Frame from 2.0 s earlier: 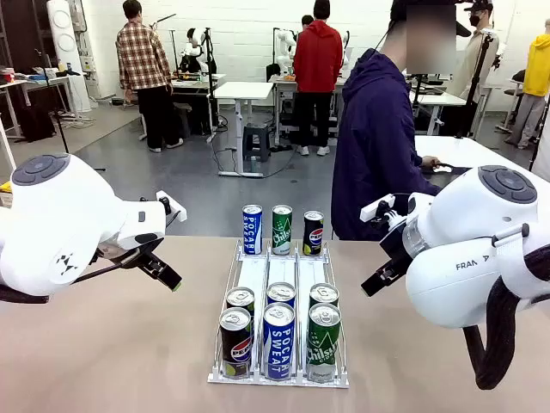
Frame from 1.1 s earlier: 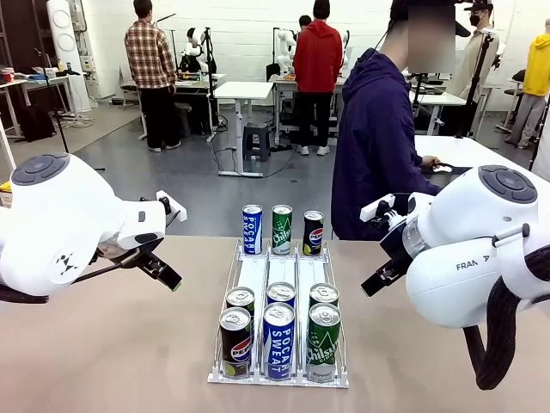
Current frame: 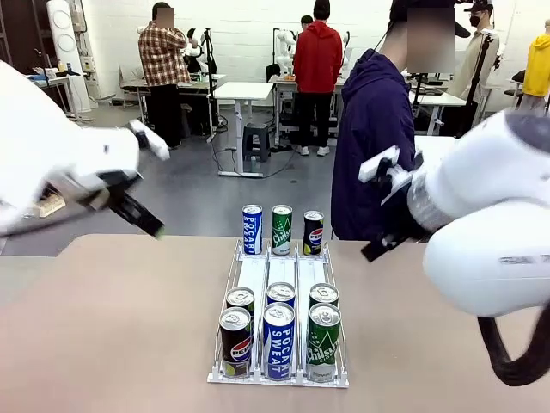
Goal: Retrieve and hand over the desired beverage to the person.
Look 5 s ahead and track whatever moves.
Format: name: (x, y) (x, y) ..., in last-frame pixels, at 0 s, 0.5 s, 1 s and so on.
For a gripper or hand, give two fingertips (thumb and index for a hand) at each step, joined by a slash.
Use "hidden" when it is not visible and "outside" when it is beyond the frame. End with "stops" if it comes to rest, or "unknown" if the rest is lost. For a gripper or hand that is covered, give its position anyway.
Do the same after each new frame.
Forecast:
black serving tray: hidden (449, 176) (449, 176) (446, 172) (421, 169) (375, 169) (321, 164) (292, 163) (286, 167) (280, 170) (276, 173)
hand on the left: outside (480, 190)/(487, 200) (479, 172)/(488, 182) (447, 179)/(450, 182) (384, 167)/(388, 177) (325, 162)/(327, 171) (268, 155)/(267, 163) (239, 150)/(236, 160) (227, 152)/(224, 163) (216, 153)/(212, 166) (208, 156)/(204, 171)
hand on the right: outside outside (427, 142)/(429, 149) (431, 140)/(434, 148) (441, 151)/(445, 158) (410, 153)/(416, 163) (368, 156)/(374, 167) (349, 160)/(354, 171) (348, 161)/(351, 173) (346, 161)/(348, 174) (343, 163)/(345, 177)
robot's left gripper: (165, 240)/(136, 218) (113, 185)/(81, 156) (113, 183)/(81, 155) (111, 183)/(84, 158) (37, 156)/(41, 155) outside stops
robot's right gripper: (398, 240)/(366, 262) (424, 179)/(382, 203) (429, 167)/(385, 192) (429, 168)/(387, 189) (524, 145)/(515, 137) outside outside stops

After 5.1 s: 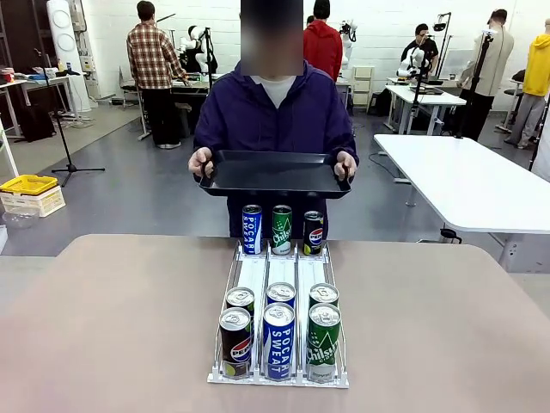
black serving tray: (275, 174) (275, 174) (284, 170) (287, 170) (287, 171) (289, 171) stops
blue Pocari Sweat can: (252, 230) (252, 230) (252, 230) (252, 230) (252, 230) (252, 230) (252, 209) (252, 173) (250, 165) (250, 201) (251, 226)
hand on the left: (207, 157)/(204, 172) (207, 157)/(204, 171) (220, 154)/(217, 167) (229, 154)/(222, 165) (249, 175)/(230, 186) (264, 204)/(241, 213) (263, 188)/(241, 194) (264, 150)/(240, 156) (263, 141)/(238, 147) (263, 181)/(239, 186) (263, 207)/(240, 211)
hand on the right: (342, 164)/(344, 177) (342, 163)/(344, 176) (347, 160)/(351, 176) (344, 165)/(353, 179) stops

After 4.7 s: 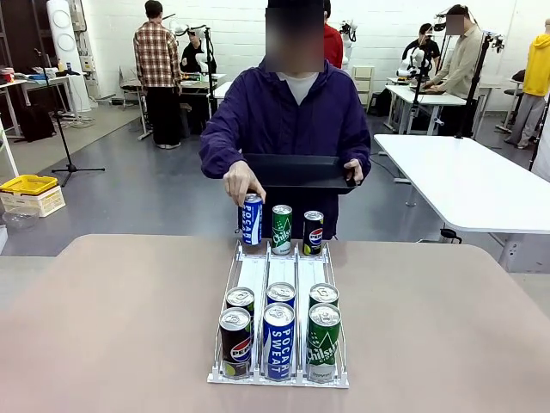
black serving tray: (290, 174) (290, 176) (286, 178) (282, 180) (282, 182) (286, 180) (291, 177) stops
hand on the left: (264, 200)/(242, 206) (263, 212)/(239, 215) (240, 187)/(227, 196) (220, 168)/(217, 181) (219, 168)/(216, 182) outside outside outside outside outside outside
hand on the right: (345, 166)/(355, 181) (345, 167)/(355, 182) (341, 169)/(351, 183) (337, 172)/(347, 185) (336, 172)/(345, 186) (340, 171)/(349, 185) (345, 169)/(354, 182) (347, 167)/(356, 180) stops
robot's left gripper: outside/(1, 150) outside/(1, 150) outside/(1, 150) (25, 156)/(26, 159) (183, 208)/(144, 204) (262, 255)/(212, 247) (266, 256)/(217, 247) (265, 256)/(216, 247) (273, 288)/(214, 286) (307, 306)/(250, 308) (307, 303)/(254, 299)

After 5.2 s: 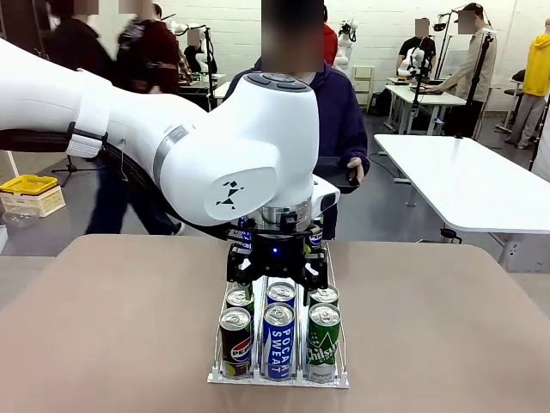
black serving tray: (292, 175) (293, 175) (293, 175) (294, 176) (294, 176) (294, 176) (294, 175) (293, 172) (296, 169) (288, 168) (280, 185)
blue Pocari Sweat can: (278, 342) (278, 342) (278, 342) (278, 342) (278, 342) (277, 342) (277, 342) (272, 318) (256, 233) (259, 196) (259, 194)
blue Pocari Sweat can: (280, 318) (280, 318) (280, 318) (280, 318) (280, 318) (280, 318) (280, 318) (281, 329) (278, 342) stops
hand on the left: outside outside outside outside outside outside outside (223, 156)/(222, 168) outside (217, 150)/(219, 167) (201, 159)/(201, 182)
hand on the right: (348, 164)/(357, 180) (349, 165)/(357, 180) (350, 165)/(358, 181) (351, 166)/(359, 182) (351, 166)/(359, 182) (351, 166)/(359, 182) (352, 164)/(359, 180) (353, 160)/(359, 177) (357, 157)/(362, 174) (359, 151)/(359, 170) (363, 163)/(363, 189)
robot's left gripper: (305, 301)/(253, 296) (305, 308)/(254, 301) (303, 314)/(253, 306) (302, 318)/(252, 310) (301, 318)/(251, 311) (285, 324)/(271, 323) (294, 325)/(263, 322) (292, 312)/(260, 309) (275, 212)/(236, 215) (278, 168)/(237, 169) (278, 165)/(239, 165)

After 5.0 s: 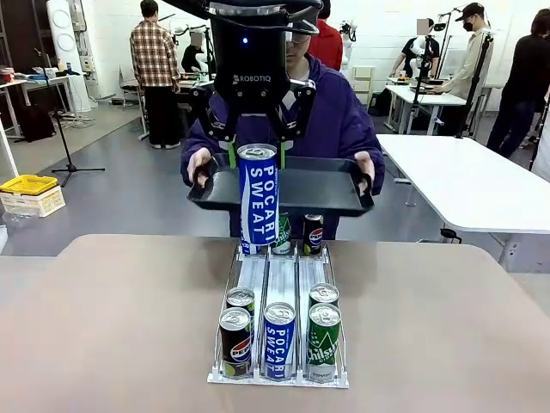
black serving tray: (280, 185) (277, 211) (276, 214) (275, 214) (277, 215) (280, 214) (280, 214) (280, 212) (281, 211) (283, 211) (284, 199)
blue Pocari Sweat can: (259, 194) (259, 195) (258, 195) (255, 185) (242, 151) (233, 174) (236, 185) (237, 190) (236, 190) (237, 191) (240, 180)
hand on the left: (201, 159)/(201, 182) (190, 182)/(191, 211) (188, 186)/(190, 214) (187, 186)/(189, 215) (190, 185)/(191, 213) (193, 184)/(194, 213) (195, 185)/(196, 213) (197, 185)/(196, 211) (199, 183)/(197, 210) (200, 182)/(199, 210) (205, 173)/(204, 199)
hand on the right: (363, 163)/(363, 189) (361, 187)/(362, 217) (359, 187)/(361, 219) (360, 188)/(362, 220) (365, 189)/(366, 221) (369, 190)/(369, 222) (369, 191)/(369, 219) (368, 191)/(370, 218) (368, 190)/(370, 217) (368, 190)/(370, 217) (366, 181)/(369, 204)
robot's left gripper: (278, 165)/(239, 165) (278, 166)/(239, 165) (278, 166)/(239, 165) (275, 157)/(237, 157) (255, 124)/(225, 124) (247, 155)/(221, 154) (251, 167)/(225, 166) (251, 169)/(225, 167) (250, 170)/(222, 168) (256, 166)/(213, 163) (254, 140)/(208, 138)

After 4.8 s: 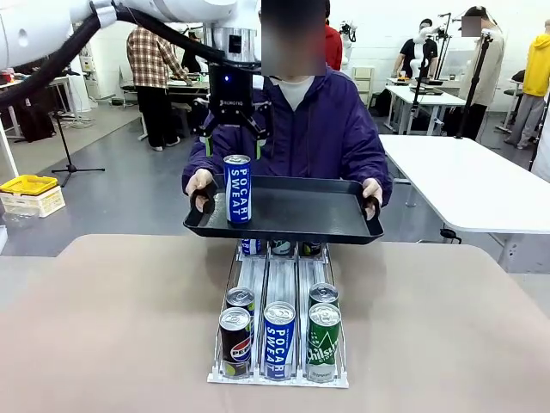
black serving tray: (284, 209) (285, 183) (282, 162) (280, 170) (278, 177) (277, 178) (276, 179) stops
blue Pocari Sweat can: (238, 189) (243, 166) (245, 142) (246, 154) (246, 164) (245, 164) stops
black Pepsi can: (313, 233) (313, 233) (313, 233) (313, 233) (313, 233) (313, 233) (313, 233) (313, 233) (313, 233) (313, 230) (316, 204)
hand on the left: (201, 181)/(200, 208) (211, 161)/(209, 184) (216, 143)/(213, 160) (217, 154)/(216, 170) (218, 164)/(217, 178) (217, 165)/(217, 179) (217, 166)/(216, 180) stops
hand on the right: (369, 189)/(370, 215) (361, 168)/(368, 188) (346, 152)/(357, 173) (339, 162)/(349, 180) (334, 171)/(343, 185) (336, 176)/(344, 187) (338, 180)/(345, 189) (327, 190)/(340, 200) (308, 204)/(330, 218) (302, 209)/(325, 223) (306, 184)/(327, 198)
robot's left gripper: (256, 160)/(213, 157) (228, 128)/(179, 125) (178, 181)/(129, 175) (177, 187)/(127, 181) (177, 187)/(128, 180) (174, 185)/(126, 178) (57, 170)/(37, 161) (27, 156)/(22, 163) stops

